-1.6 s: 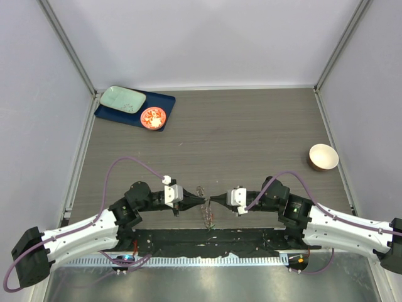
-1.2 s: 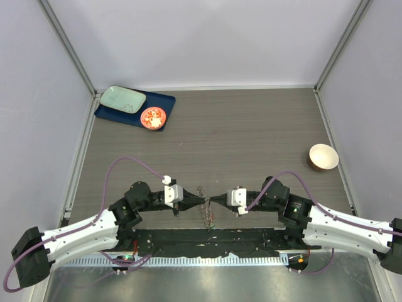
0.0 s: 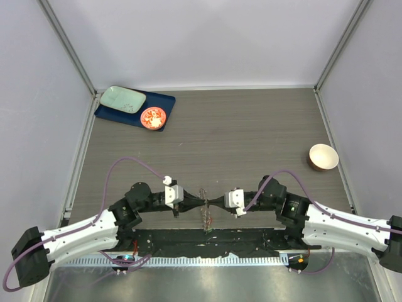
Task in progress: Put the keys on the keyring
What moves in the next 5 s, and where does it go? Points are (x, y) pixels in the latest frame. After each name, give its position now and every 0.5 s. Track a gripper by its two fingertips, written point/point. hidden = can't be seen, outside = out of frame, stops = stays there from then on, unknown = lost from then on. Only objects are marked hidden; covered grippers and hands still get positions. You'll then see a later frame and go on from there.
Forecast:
metal keyring disc with tagged keys: (205, 209) (203, 202) (201, 198) (203, 207) (203, 207) (203, 207) (203, 207) (203, 207) (204, 208) (205, 210) (206, 213)
robot's left gripper: (205, 201)/(205, 201) (202, 194)/(202, 194) (201, 191)/(201, 191) (203, 199)/(203, 199) (203, 200)/(203, 200) (203, 200)/(203, 200) (203, 200)/(203, 200) (204, 201)/(204, 201) (205, 202)/(205, 202) (205, 204)/(205, 204) (206, 208)/(206, 208)

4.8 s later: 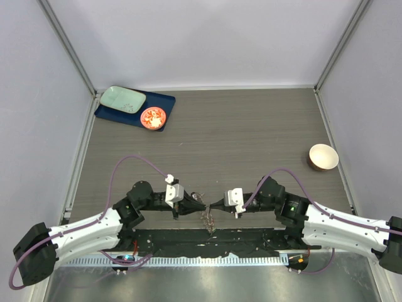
metal keyring disc with tagged keys: (205, 212) (207, 214) (207, 211) (204, 206) (200, 201) (193, 198) (186, 195) (188, 192) (196, 190) stops
key with black tag: (209, 209) (208, 209) (207, 206) (207, 206) (211, 200) (219, 188) (226, 177) (231, 172) (233, 171) (234, 171) (239, 168)
robot's left gripper: (206, 207)/(206, 207) (208, 207)/(208, 207) (207, 203)/(207, 203) (204, 197)/(204, 197) (204, 191)/(204, 191) (193, 176)/(193, 176) (177, 171)/(177, 171) (203, 174)/(203, 174) (209, 172)/(209, 172) (207, 171)/(211, 173) (209, 157)/(217, 164)
robot's right gripper: (209, 207)/(209, 207) (208, 206)/(208, 206) (208, 204)/(208, 204) (208, 201)/(208, 201) (208, 200)/(208, 200) (219, 174)/(219, 174) (227, 167)/(227, 167) (234, 165)/(234, 165) (234, 166)/(234, 166) (235, 165)/(235, 165) (241, 162)/(241, 162)

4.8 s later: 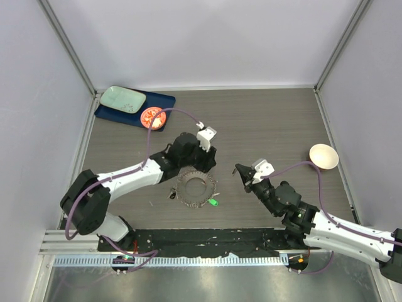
metal keyring disc with tagged keys: (195, 187) (195, 187) (195, 187) (195, 187) (195, 187) (195, 187) (191, 191) (189, 195) (189, 196) (188, 198) (185, 199)
key with black tag: (234, 171) (245, 166) (247, 166) (248, 165) (248, 165) (248, 165) (246, 166) (235, 172) (230, 175) stops
robot's left gripper: (208, 158)/(215, 163) (207, 172)/(213, 179) (211, 173)/(214, 177) (212, 174)/(214, 177) (211, 175)/(213, 178) (211, 175)/(211, 176) (206, 176)/(206, 176) (202, 179)/(202, 179) (206, 179)/(206, 179) (205, 182)/(205, 182) (202, 185)/(202, 185)
robot's right gripper: (236, 164)/(236, 164) (250, 159)/(250, 159) (251, 159)/(251, 159) (251, 160)/(251, 160) (251, 160)/(251, 160) (250, 160)/(250, 160) (249, 160)/(249, 160) (236, 166)/(236, 166) (231, 170)/(231, 170) stops

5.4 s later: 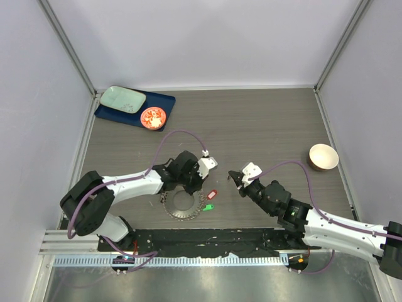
metal keyring disc with tagged keys: (183, 201) (183, 201) (183, 201) (184, 201) (184, 201) (184, 201) (183, 201) (190, 199) (198, 197) (207, 194) (205, 191)
key with black tag: (229, 177) (228, 177) (228, 177) (228, 177) (228, 177) (228, 177) (229, 176) (225, 180) (220, 184) (215, 188) (221, 182)
robot's left gripper: (201, 187)/(201, 188) (199, 190)/(200, 191) (201, 190)/(202, 191) (201, 189)/(203, 192) (201, 188)/(204, 191) (200, 189)/(202, 191) (200, 189)/(200, 189) (198, 185)/(198, 185) (201, 177)/(201, 177) (206, 185)/(206, 185) (204, 187)/(204, 187)
robot's right gripper: (229, 172)/(229, 172) (229, 172)/(229, 172) (229, 172)/(229, 172) (229, 172)/(229, 172) (229, 171)/(229, 171) (229, 171)/(229, 171) (230, 171)/(230, 171) (229, 171)/(229, 171) (223, 176)/(223, 176) (216, 185)/(216, 185) (217, 185)/(217, 185)

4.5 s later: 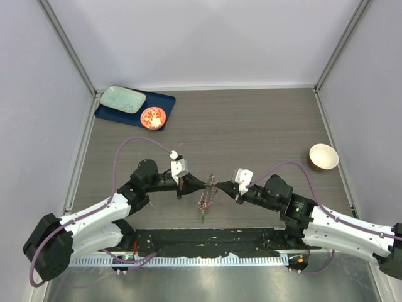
metal keyring disc with tagged keys: (207, 194) (205, 191) (197, 187) (193, 187) stops
key with black tag: (215, 188) (221, 182) (227, 177) (235, 173) stops
robot's left gripper: (206, 185)/(206, 185) (205, 187)/(205, 187) (186, 170)/(186, 170) (203, 177)/(203, 177) (214, 179)/(215, 180) (213, 177)/(215, 180) (211, 177)/(214, 180) (209, 176)/(213, 180) (208, 174)/(213, 178) (204, 165)/(213, 171) (200, 169)/(210, 173)
robot's right gripper: (216, 185)/(216, 185) (216, 185)/(216, 185) (225, 173)/(225, 173) (235, 169)/(235, 169) (240, 165)/(240, 165) stops

